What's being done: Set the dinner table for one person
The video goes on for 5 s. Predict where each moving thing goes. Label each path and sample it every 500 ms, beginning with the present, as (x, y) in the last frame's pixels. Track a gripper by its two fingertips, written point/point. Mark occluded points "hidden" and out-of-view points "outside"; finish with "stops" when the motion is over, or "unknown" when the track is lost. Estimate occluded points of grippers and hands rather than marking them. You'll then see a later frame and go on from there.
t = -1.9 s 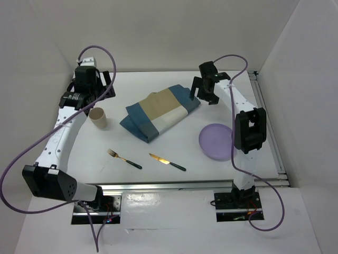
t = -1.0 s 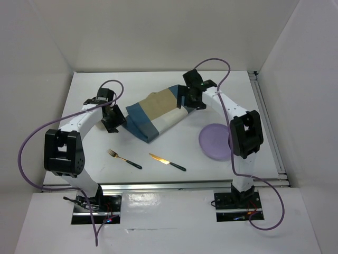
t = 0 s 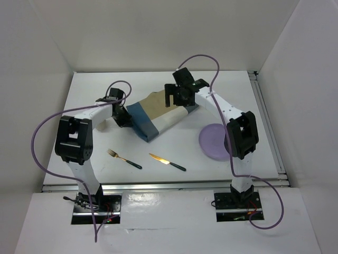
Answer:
blue and tan checked placemat: (160, 112) (163, 107) (168, 101) (171, 103) (172, 104) (169, 105) (165, 97) (161, 86) (156, 95) (156, 108) (156, 115)
robot's left gripper: (131, 125)/(131, 125) (133, 110)/(133, 110) (145, 95)/(145, 95) (156, 92)/(156, 92) (156, 93)/(156, 93) (152, 92)/(152, 92) (142, 90)/(142, 90) (121, 66)/(121, 66) (116, 62)/(116, 62) (118, 71)/(129, 62) (137, 107)/(137, 107)
robot's right gripper: (168, 106)/(184, 105) (166, 105)/(182, 105) (155, 103)/(169, 103) (155, 94)/(166, 94) (159, 86)/(168, 88) (151, 90)/(155, 91) (164, 78)/(164, 78) (199, 55)/(199, 55) (199, 65)/(199, 65) (186, 71)/(198, 79) (185, 112)/(185, 112)

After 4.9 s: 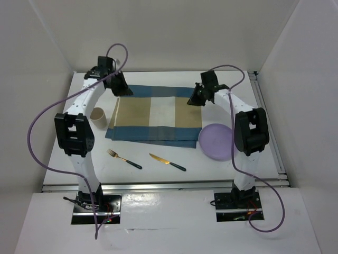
blue and tan checked placemat: (156, 115) (156, 115) (161, 108) (162, 105) (161, 104) stops
robot's left gripper: (132, 94)/(132, 94) (140, 123)/(140, 123) (150, 122)/(150, 122) (151, 107)/(153, 106) (123, 122)/(131, 120) (122, 138)/(129, 135) (124, 133)/(127, 131) (124, 125)/(124, 125) (123, 120)/(124, 119) (124, 116)/(124, 116) (120, 101)/(120, 101)
robot's right gripper: (188, 104)/(188, 104) (184, 125)/(184, 125) (190, 119)/(190, 119) (188, 106)/(192, 108) (199, 104)/(205, 108) (198, 110)/(204, 114) (198, 110)/(205, 114) (200, 110)/(210, 115) (205, 113)/(213, 119) (207, 117)/(207, 117) (207, 101)/(207, 101)

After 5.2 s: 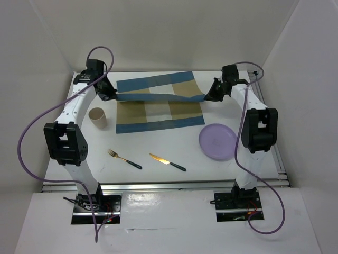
blue and tan checked placemat: (158, 103) (157, 104) (157, 105) (158, 108) (159, 108) (159, 108) (162, 103) (164, 105) (163, 112) stops
robot's left gripper: (115, 97)/(115, 97) (114, 118)/(115, 117) (112, 83)/(113, 83) (114, 119)/(117, 118) (116, 111)/(123, 108) (127, 122)/(134, 119) (131, 126)/(138, 124) (133, 125)/(139, 123) (130, 133)/(137, 131) (122, 114)/(133, 111) (90, 107)/(104, 101)
robot's right gripper: (205, 99)/(205, 99) (198, 116)/(198, 116) (198, 87)/(199, 87) (193, 122)/(201, 124) (196, 114)/(200, 115) (187, 124)/(188, 124) (192, 120)/(193, 120) (195, 121)/(195, 121) (196, 132)/(196, 132) (192, 114)/(202, 118) (190, 108)/(203, 112)

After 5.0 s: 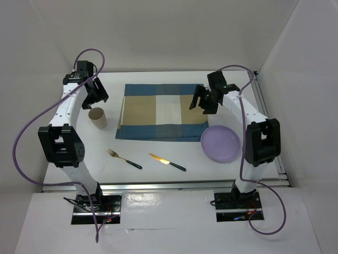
purple plate: (220, 143) (220, 143) (220, 143) (220, 143) (218, 140) (203, 102) (170, 98) (162, 103) stops
robot's left gripper: (91, 108)/(104, 101) (93, 111)/(106, 105) (96, 106)/(109, 100) (100, 109)/(113, 104) (104, 109)/(117, 105) (106, 108)/(119, 104) (104, 110)/(117, 105) (101, 110)/(116, 105) (99, 112)/(116, 107) (98, 115)/(112, 111) (105, 114)/(106, 113)
robot's right gripper: (190, 108)/(203, 113) (194, 114)/(207, 118) (220, 140)/(231, 152) (219, 158)/(226, 170) (224, 157)/(224, 157) (221, 113)/(221, 113) (178, 104)/(178, 104) (177, 110)/(178, 111) (173, 108)/(185, 114) (182, 101)/(195, 107) (185, 108)/(197, 113)

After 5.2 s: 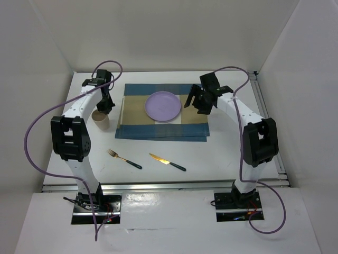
beige cup: (100, 119) (118, 116) (156, 129) (185, 146) (186, 144) (187, 143) (189, 129) (190, 82) (194, 87) stops
robot's left gripper: (106, 113)/(106, 113) (115, 107)/(115, 107) (172, 138)/(172, 138) (193, 145)/(193, 145) (185, 138)/(197, 144) (134, 133)/(148, 134) (114, 152)/(128, 149) (123, 159)/(134, 156) (123, 167)/(140, 162) stops
robot's right gripper: (185, 106)/(198, 112) (190, 106)/(203, 112) (218, 111)/(230, 121) (225, 116)/(236, 126) (213, 128)/(225, 138) (192, 136)/(204, 141) (196, 138)/(196, 138) (198, 84)/(198, 85) (202, 88)/(203, 88) (201, 88)/(202, 89) (194, 82)/(207, 88)

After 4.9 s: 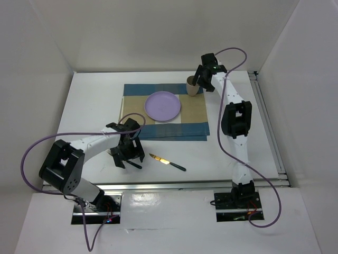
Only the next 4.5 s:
gold fork with dark handle: (125, 159) (125, 159) (126, 136) (129, 119) (131, 110) (133, 112) stops
gold knife with dark handle: (168, 162) (168, 162) (168, 162) (168, 162) (168, 162) (171, 157) (181, 130) (191, 113) (189, 112) (187, 111)
robot's left gripper: (125, 167)/(141, 161) (127, 167)/(139, 163) (129, 160)/(129, 160) (129, 120)/(129, 120) (130, 117)/(130, 117) (129, 119)/(136, 119) (121, 97)/(138, 96) (121, 119)/(138, 116) (121, 122)/(138, 119) (117, 114)/(135, 110)
robot's right gripper: (195, 85)/(207, 90) (195, 59)/(210, 66) (187, 97)/(202, 99) (176, 150)/(185, 145) (174, 167)/(183, 159) (175, 166)/(177, 165) (176, 147)/(178, 146) (191, 119)/(193, 120) (185, 113)/(197, 114) (213, 100)/(230, 108)

